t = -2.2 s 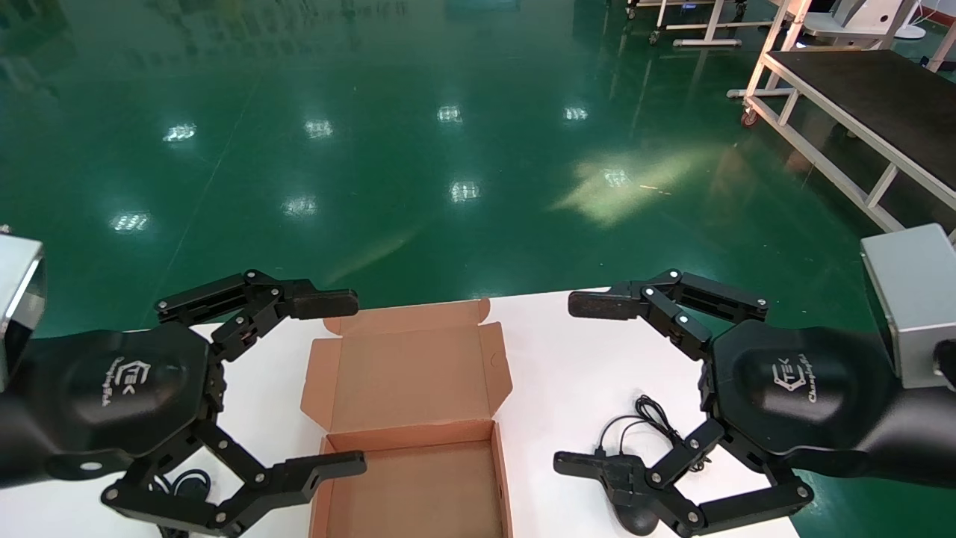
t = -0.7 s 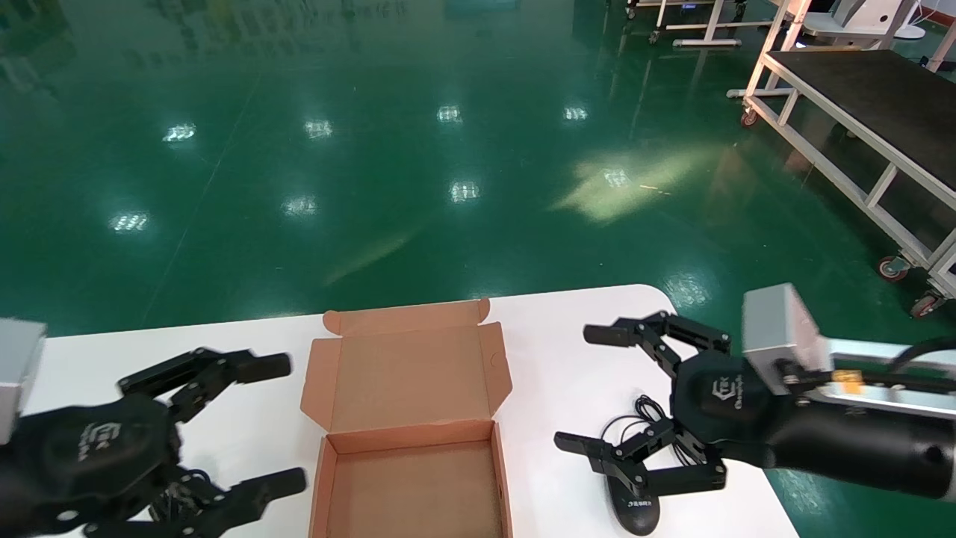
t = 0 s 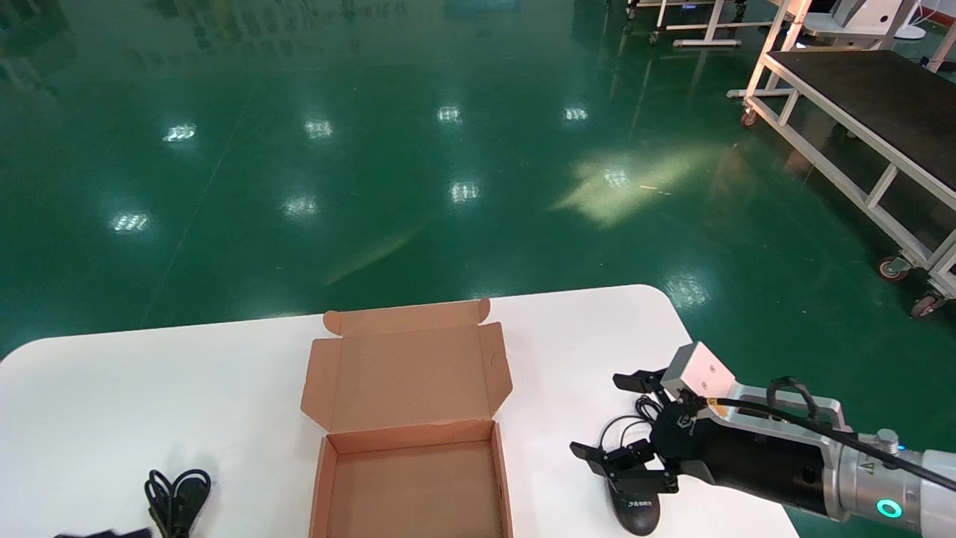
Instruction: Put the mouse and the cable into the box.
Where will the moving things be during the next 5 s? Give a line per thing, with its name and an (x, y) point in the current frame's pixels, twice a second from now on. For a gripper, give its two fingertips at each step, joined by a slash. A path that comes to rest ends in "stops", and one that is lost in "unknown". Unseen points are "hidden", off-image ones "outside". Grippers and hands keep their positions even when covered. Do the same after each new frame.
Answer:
right gripper: (614, 380)/(571, 447) (635, 399)/(587, 454) (652, 420)/(599, 468) (661, 436)/(606, 478) (667, 449)/(609, 486) (672, 462)/(613, 494) (675, 468)/(616, 497) (676, 464)/(616, 493) (677, 460)/(617, 489) stops

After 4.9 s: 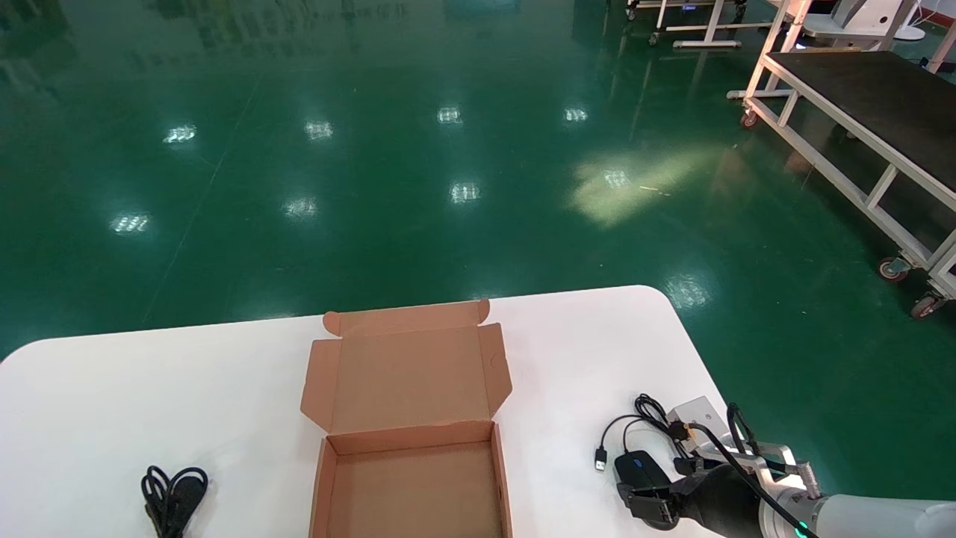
black wired mouse: (647, 486) (650, 481) (648, 481) (676, 394) (704, 306) (634, 218) (556, 171) (463, 295) (448, 415) (447, 491) (448, 521)
bundled black power cable: (173, 511) (169, 505) (167, 504) (121, 466) (75, 427) (81, 380) (91, 346) (115, 367) (154, 389) (204, 421) (250, 451)
left gripper: outside outside outside outside (21, 459)/(51, 477) (11, 406)/(35, 428) (10, 366)/(30, 391) (44, 379)/(70, 406) (87, 400)/(112, 429) (139, 426)/(159, 457) (186, 453)/(203, 486)
right gripper: (672, 462)/(618, 487) (663, 463)/(623, 480) (663, 463)/(624, 481) (689, 378)/(654, 397) (715, 293)/(683, 312) (649, 207)/(611, 232) (574, 161)/(533, 193) (483, 278)/(445, 321) (467, 392)/(437, 440) (462, 463)/(440, 514) (461, 493)/(440, 537)

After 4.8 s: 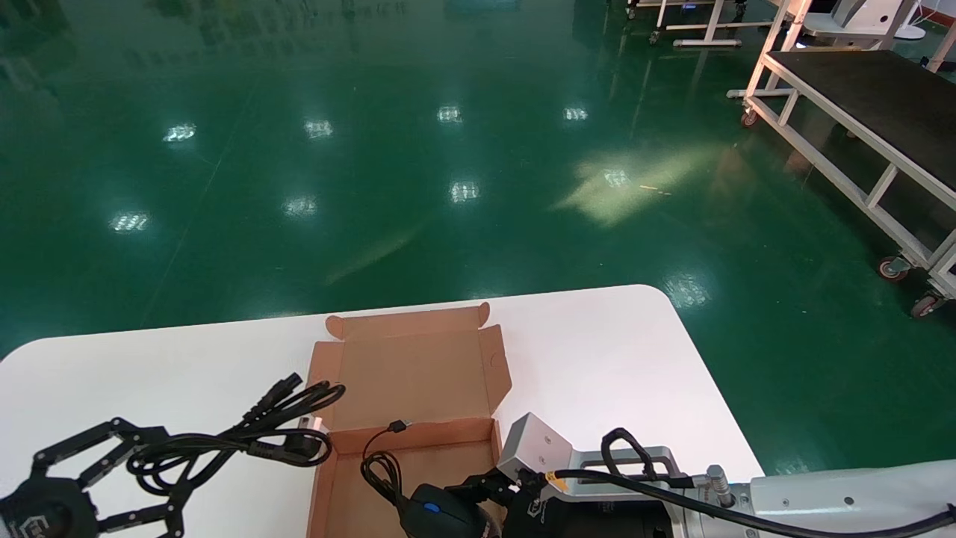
black wired mouse: (444, 519) (456, 525) (472, 471) (463, 489) (451, 511) (441, 526) stops
bundled black power cable: (235, 439) (273, 469) (296, 486) (312, 497) (326, 506) (341, 501) (367, 497) (380, 490) stops
left gripper: (170, 444)/(188, 477) (211, 468)/(224, 501) (237, 483)/(249, 513) (257, 493)/(269, 523) (275, 500)/(287, 530) (296, 497)/(308, 525) (319, 491)/(331, 520) (337, 491)/(344, 526) (260, 455)/(281, 498) (159, 410)/(200, 462) (153, 389)/(200, 447)
right gripper: (457, 490)/(436, 537) (468, 498)/(447, 537) (484, 447)/(456, 493) (476, 465)/(444, 512) (469, 479)/(433, 531) (478, 468)/(441, 535) (523, 411)/(476, 469) (551, 357)/(497, 404) (566, 319)/(508, 360) (579, 285)/(518, 320) (578, 279)/(518, 315)

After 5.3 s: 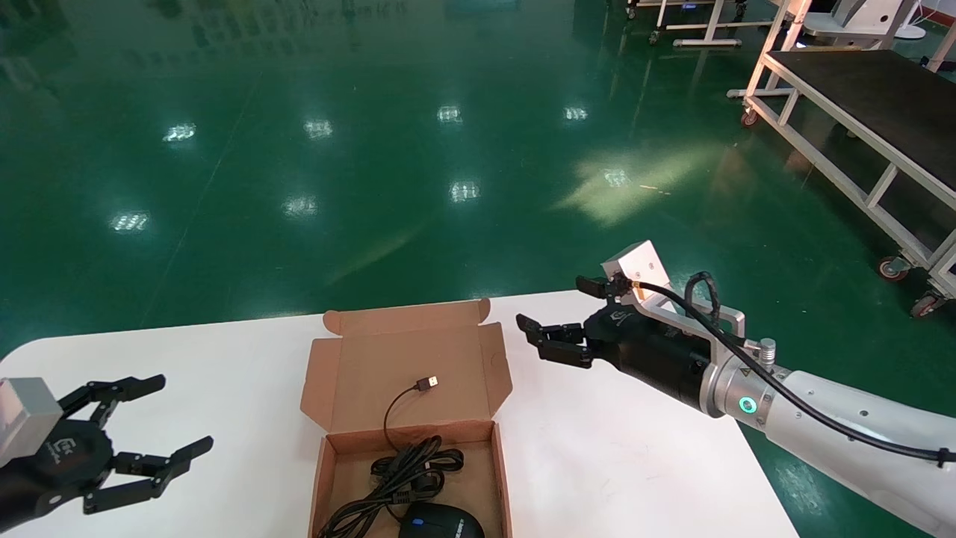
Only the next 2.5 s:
left gripper: (164, 380)/(212, 441) (198, 357)/(244, 423) (230, 335)/(272, 407) (252, 321)/(291, 403) (275, 308)/(310, 399) (297, 294)/(329, 395)
right gripper: (577, 279)/(517, 317) (570, 283)/(512, 325) (565, 284)/(506, 330) (560, 283)/(506, 338) (556, 282)/(505, 346) (551, 281)/(505, 354)

